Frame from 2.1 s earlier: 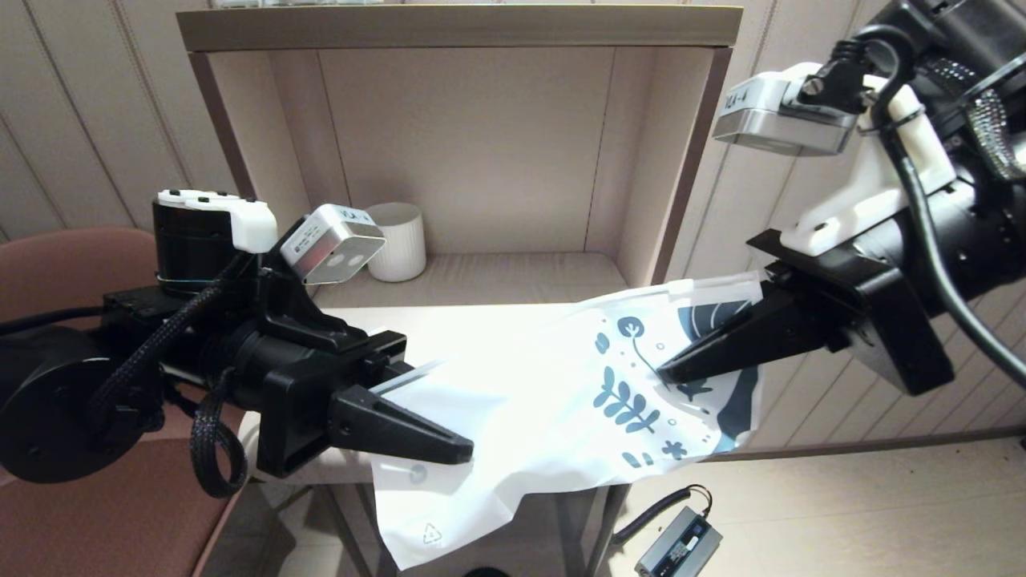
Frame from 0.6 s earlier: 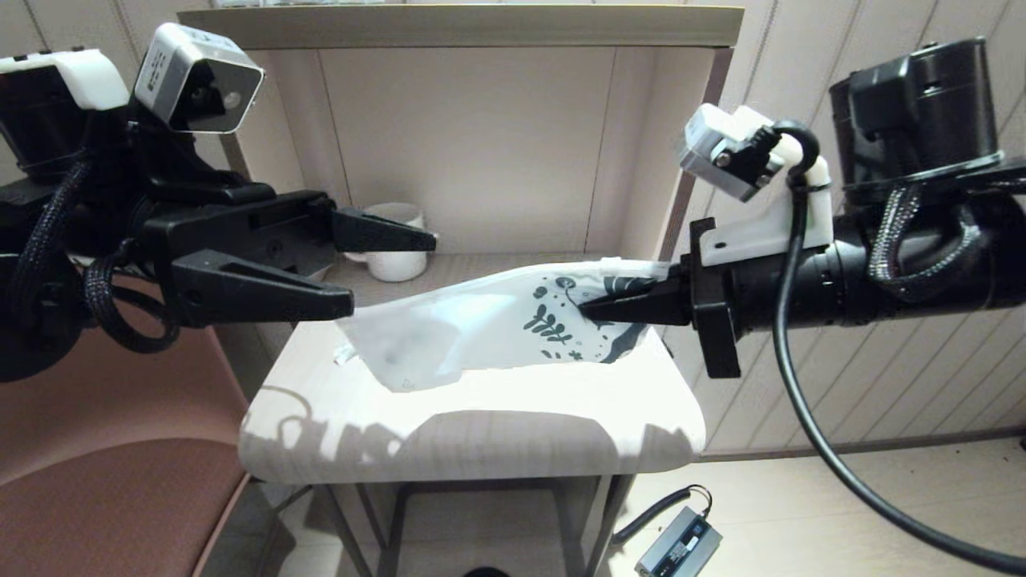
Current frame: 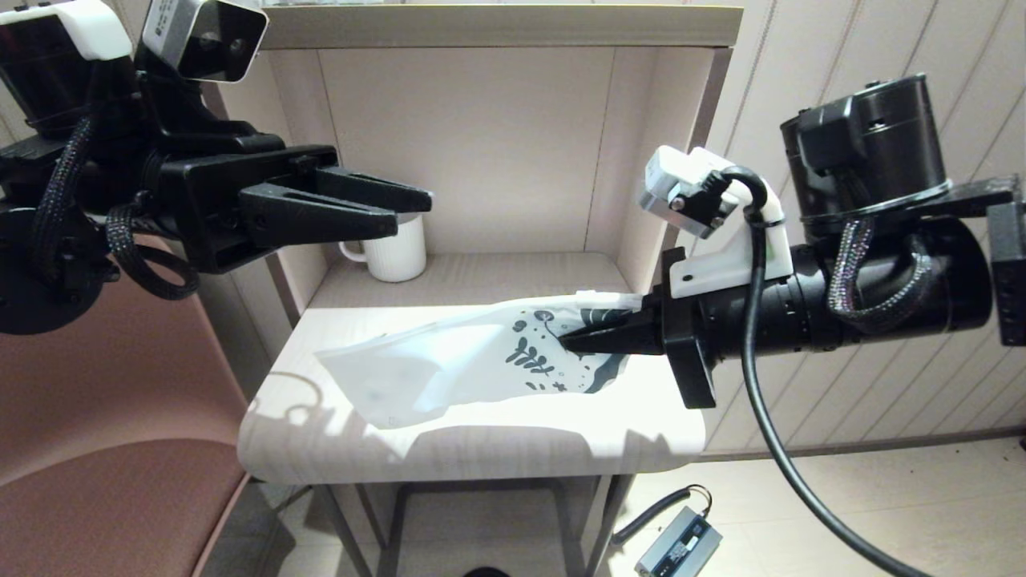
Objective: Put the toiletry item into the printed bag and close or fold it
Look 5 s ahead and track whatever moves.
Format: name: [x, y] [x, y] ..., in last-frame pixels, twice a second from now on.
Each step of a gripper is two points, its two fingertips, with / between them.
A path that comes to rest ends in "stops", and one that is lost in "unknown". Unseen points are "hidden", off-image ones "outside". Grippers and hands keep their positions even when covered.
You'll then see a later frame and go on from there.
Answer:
white leaf-printed zip bag: [478, 356] [463, 368] [458, 371] [457, 369] [458, 365] [458, 362] stops
robot's left gripper: [429, 197]/[394, 215] [454, 153]/[452, 153] [443, 107]/[443, 106] [438, 158]/[438, 158] [476, 217]/[477, 218] [508, 225]/[525, 261] [523, 256]/[548, 311] [539, 256]/[571, 318] [540, 256]/[574, 323] [549, 275]/[564, 306] [561, 299]/[563, 302]
robot's right gripper: [563, 344]/[564, 341] [544, 353]/[546, 350] [541, 354]/[542, 351] [540, 355]/[541, 351] [540, 351]/[542, 348] [542, 352]/[543, 349] [543, 341]/[544, 338] [541, 343]/[542, 340] stops

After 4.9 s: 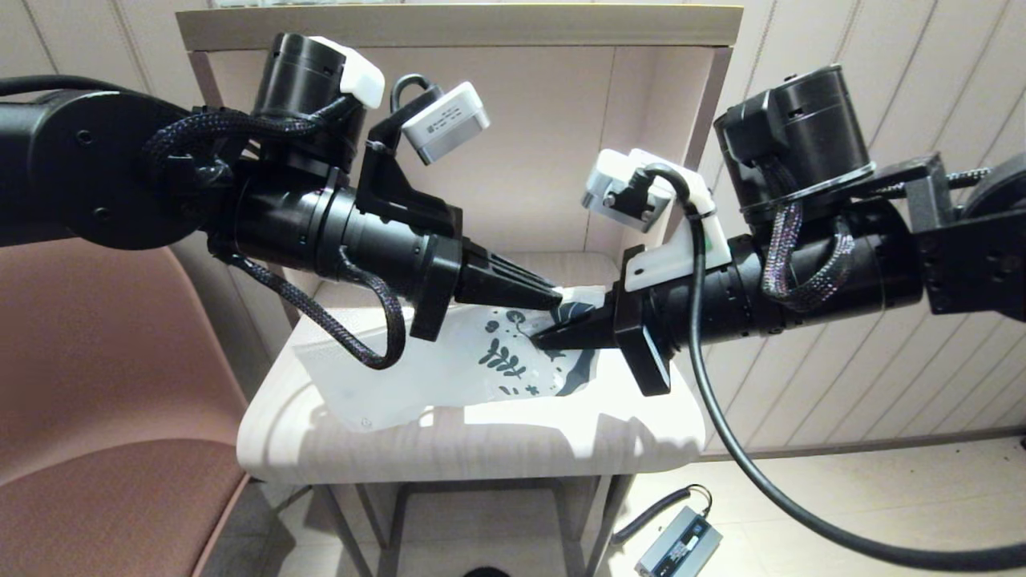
white leaf-printed zip bag: [449, 354] [458, 368] [474, 380] [476, 371] [490, 367] [490, 361] [492, 358] [496, 356] stops
robot's left gripper: [560, 295]/[561, 298] [558, 315]/[559, 318] [541, 332]/[542, 336] [508, 333]/[508, 336] [466, 356]/[466, 359] [409, 354]/[409, 356] [396, 371]/[396, 374] [379, 384]/[379, 386] [396, 385]/[396, 388] [397, 383]/[397, 385] [401, 378]/[401, 381]
robot's right gripper: [534, 344]/[535, 341] [539, 342]/[540, 339] [545, 350]/[546, 347] [552, 343]/[553, 340] [556, 337]/[557, 334] [557, 337]/[558, 334] [567, 335]/[568, 332] stops

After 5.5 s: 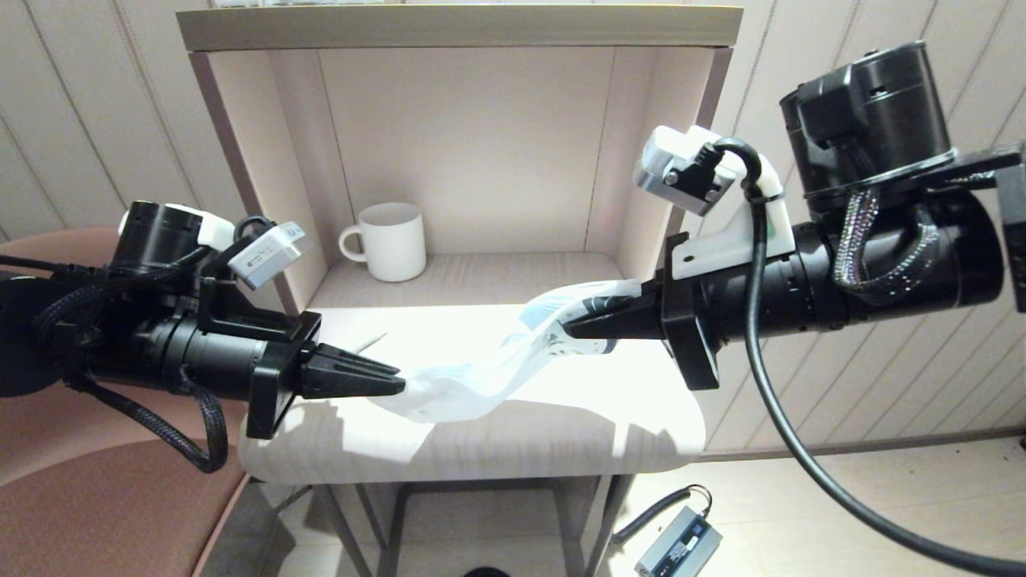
white leaf-printed zip bag: [502, 354] [504, 350] [502, 350] [495, 351] [488, 351] [487, 350] [488, 352] [486, 357] [481, 364] [475, 371] [454, 386]
robot's left gripper: [403, 379]/[403, 382] [403, 380]/[402, 390] [405, 366]/[401, 412] [404, 366]/[396, 425] [417, 361]/[408, 424] [421, 361]/[411, 427] [421, 365]/[414, 408] [420, 378]/[419, 380] [429, 384]/[429, 386] [439, 389]/[438, 391] [444, 395]/[444, 397]
robot's right gripper: [567, 331]/[568, 328] [567, 335]/[568, 332] [568, 334]/[569, 331] [571, 334]/[572, 331] [568, 336]/[570, 333] [568, 335]/[569, 332] [567, 338]/[568, 335] [566, 338]/[567, 336] [557, 354]/[558, 351] [500, 381]/[502, 378] [466, 414]/[468, 411]

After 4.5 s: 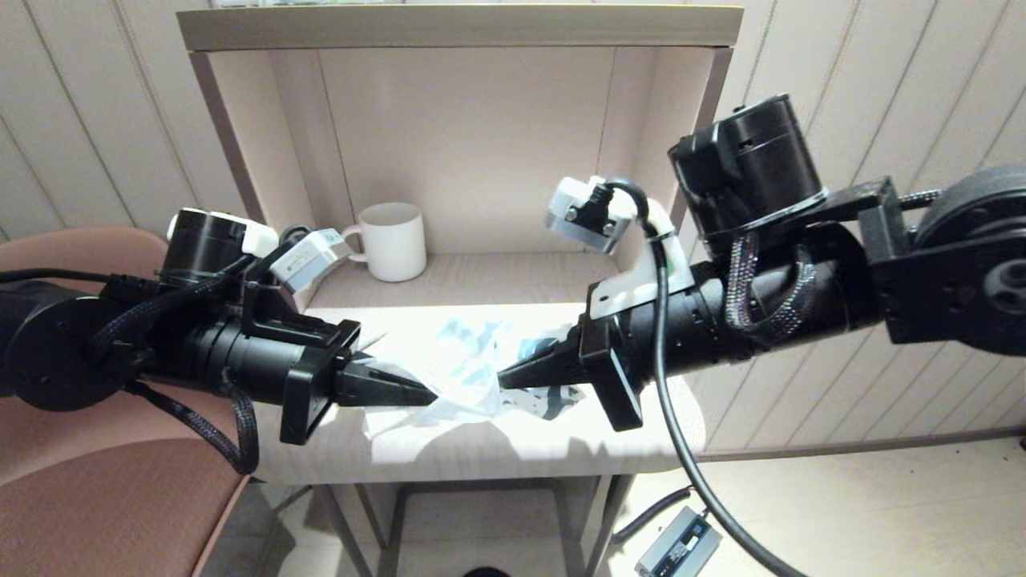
white leaf-printed zip bag: [475, 372] [453, 387] [470, 381] [487, 376] [488, 380] [495, 352] [556, 300] [578, 291] [590, 285] stops
robot's left gripper: [439, 390]/[439, 391] [445, 396]/[444, 397] [445, 398]/[444, 400] [445, 397]/[445, 398] [447, 382]/[442, 418] [435, 369]/[428, 421] [402, 343]/[399, 381] [396, 349]/[396, 350] [391, 329]/[398, 342] [377, 323]/[398, 355] [371, 321]/[397, 362]
robot's right gripper: [497, 384]/[498, 381] [466, 415]/[468, 411] [495, 395]/[496, 392] [534, 388]/[535, 385] [537, 385]/[538, 382] [573, 345]/[574, 342] [631, 303]/[632, 301] [663, 289]/[664, 287] stops

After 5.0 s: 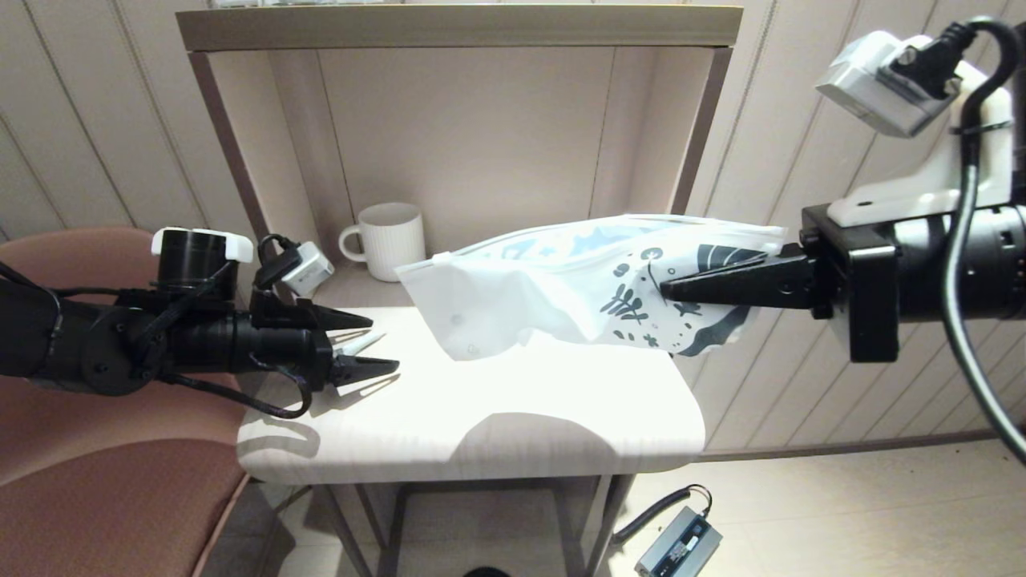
white leaf-printed zip bag: [587, 287] [587, 288] [587, 287] [587, 287] [583, 295] [567, 308] [540, 336] [517, 348] [509, 356] [503, 364] [501, 369]
small white toiletry tube: [353, 349] [353, 349] [353, 349] [354, 351] [345, 339] [346, 281] [382, 239] [471, 264] [515, 292] [524, 314] [521, 327]
robot's left gripper: [371, 321]/[397, 362] [361, 318]/[393, 358] [367, 324]/[392, 357] [377, 337]/[379, 339] [374, 329]/[376, 331] [366, 269]/[368, 272] [397, 216]/[398, 218] [507, 245]/[507, 248] [545, 282]/[546, 285] [551, 301]/[551, 304] [545, 324]/[546, 327]
robot's right gripper: [665, 293]/[665, 291] [664, 295]/[665, 293] [663, 295]/[664, 293] [663, 292]/[664, 290] [657, 310]/[658, 308] [619, 304]/[621, 302] [597, 352]/[598, 349] [577, 353]/[578, 351] [570, 360]/[571, 357] stops

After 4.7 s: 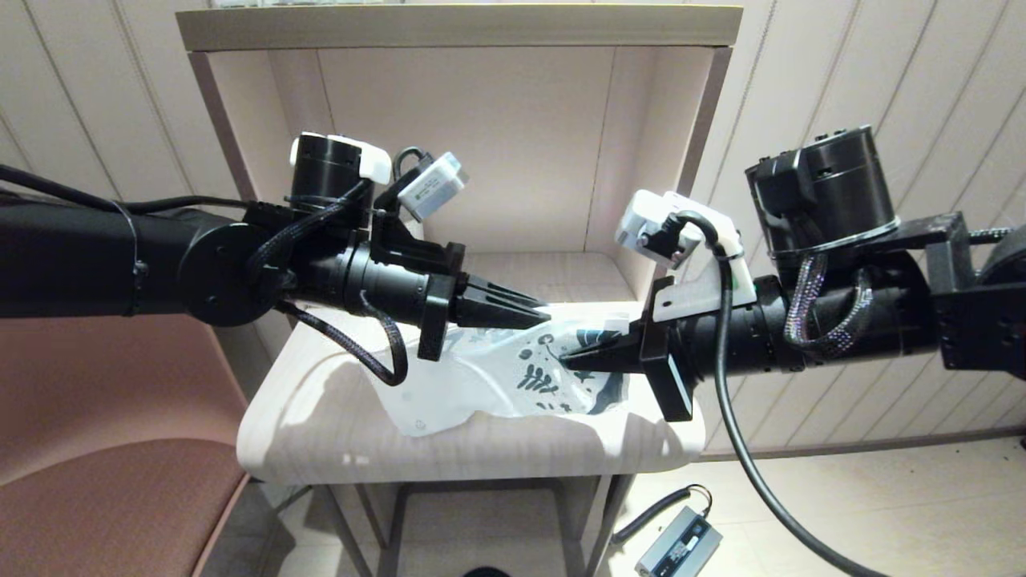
white leaf-printed zip bag: [500, 369] [503, 369] [505, 370] [508, 369] [513, 364] [514, 356] [515, 348] stops
small white toiletry tube: [523, 324] [520, 329] [517, 335] [515, 338] [514, 336] [501, 321] [488, 307] [479, 296] [483, 303] [486, 303] [501, 320]
robot's left gripper: [549, 313]/[549, 316] [542, 332]/[542, 335] [541, 330]/[542, 333] [539, 324]/[539, 327] [539, 330]/[539, 333] [524, 305]/[525, 308] [506, 282]/[506, 285] [506, 286]/[506, 289] [510, 291]/[511, 294] [512, 291]/[513, 294] [521, 301]/[522, 304]
robot's right gripper: [564, 362]/[566, 359] [563, 358]/[564, 356] [563, 360]/[564, 357] [581, 353]/[583, 350] [582, 357]/[583, 354] [584, 355]/[586, 353] [586, 351]/[588, 349] [587, 336]/[589, 333] [585, 336]/[587, 333] stops

